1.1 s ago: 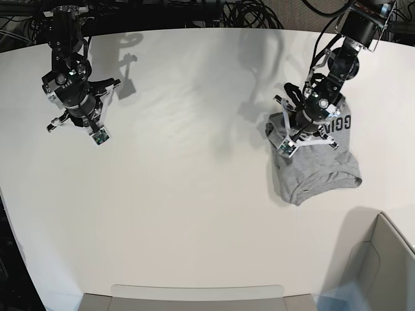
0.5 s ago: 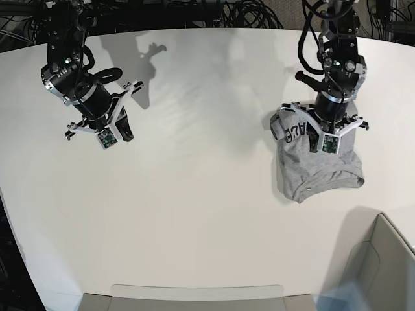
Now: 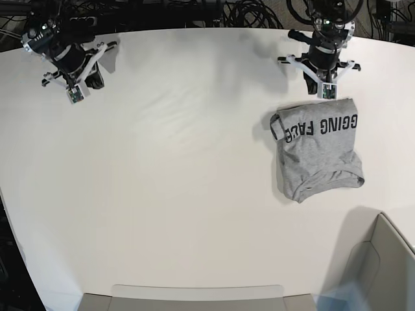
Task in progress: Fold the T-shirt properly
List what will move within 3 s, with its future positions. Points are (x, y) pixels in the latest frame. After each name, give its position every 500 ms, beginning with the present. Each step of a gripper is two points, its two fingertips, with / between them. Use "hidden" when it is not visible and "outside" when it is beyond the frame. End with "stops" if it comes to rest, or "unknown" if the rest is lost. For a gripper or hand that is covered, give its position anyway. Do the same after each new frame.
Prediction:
robot's left gripper: (304, 89)/(304, 89) (304, 12)/(303, 12) outside outside outside outside outside
robot's right gripper: (97, 87)/(97, 87) (91, 3)/(91, 3) outside outside outside outside outside

